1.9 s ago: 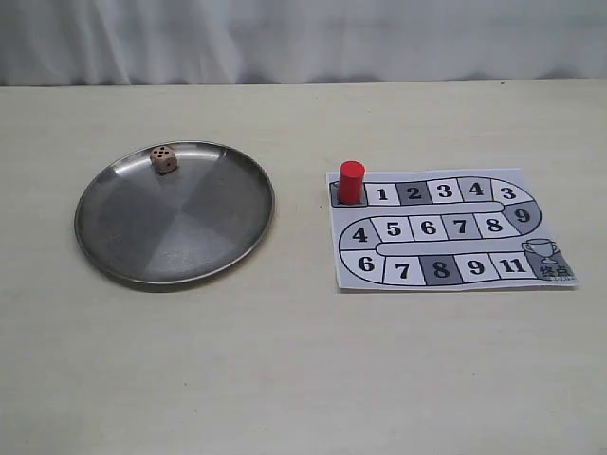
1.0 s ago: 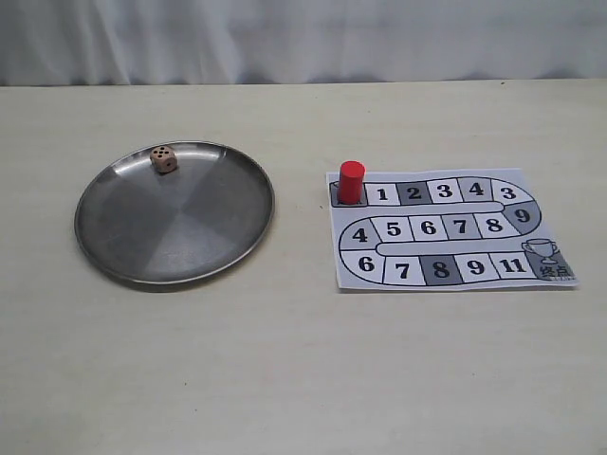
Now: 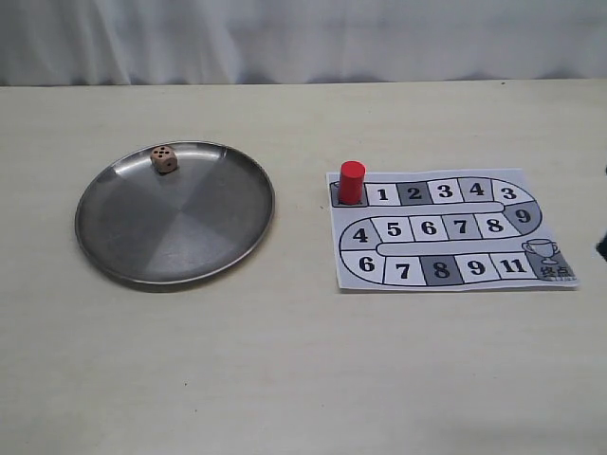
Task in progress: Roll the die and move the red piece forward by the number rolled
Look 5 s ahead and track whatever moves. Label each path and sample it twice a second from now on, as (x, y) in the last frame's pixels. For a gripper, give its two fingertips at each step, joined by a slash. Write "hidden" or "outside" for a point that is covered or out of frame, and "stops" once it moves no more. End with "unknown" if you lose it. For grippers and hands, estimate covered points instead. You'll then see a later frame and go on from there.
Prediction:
robot's right gripper: outside (422, 182)/(426, 182) (262, 128)/(265, 127) (150, 157)/(203, 138) (137, 156)/(190, 133) (143, 161)/(193, 137) (142, 164)/(172, 147) (135, 158)/(183, 131) (150, 156)/(197, 132) (159, 163)/(182, 148) (147, 157)/(167, 143)

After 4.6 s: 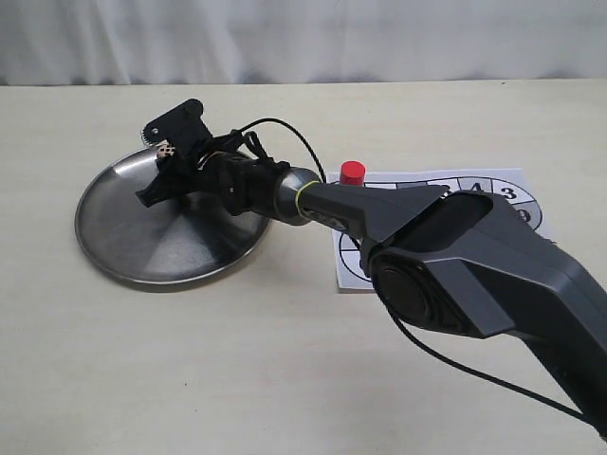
wooden die: (163, 159) hidden hidden hidden hidden (389, 225) (400, 222) stops
red cylindrical game piece: (351, 182) (351, 182) (351, 182) (351, 182) (351, 182) (351, 182) (351, 182) (351, 182) (353, 177) (357, 156) (371, 139)
robot's right gripper: (160, 162)/(181, 149) (144, 147)/(165, 132) (191, 110)/(215, 95) (422, 165)/(447, 156) (374, 226)/(397, 214) (370, 180)/(421, 148) (357, 156)/(414, 133) (333, 172)/(383, 150) (339, 182)/(362, 171) (345, 133)/(371, 123) (353, 173)/(377, 163)

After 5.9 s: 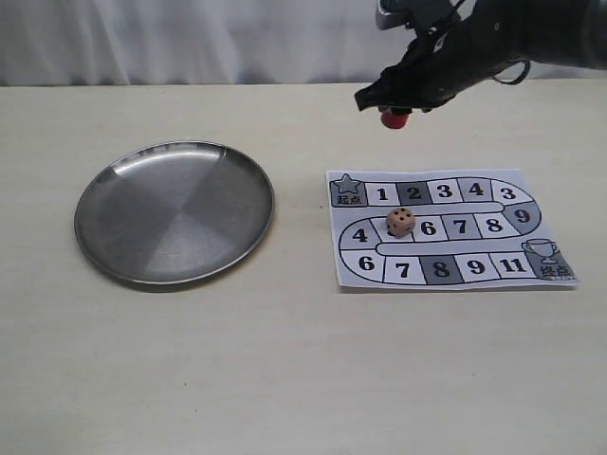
red cylindrical game piece: (396, 109) (431, 126) (466, 143) (485, 132) (485, 157) (481, 177) stops
robot's right gripper: (382, 105)/(410, 96) (407, 184)/(432, 177) (451, 133)/(479, 127) (461, 125)/(490, 119) (467, 180)/(494, 176) (466, 178)/(493, 174) (451, 156)/(515, 151) outside outside outside outside

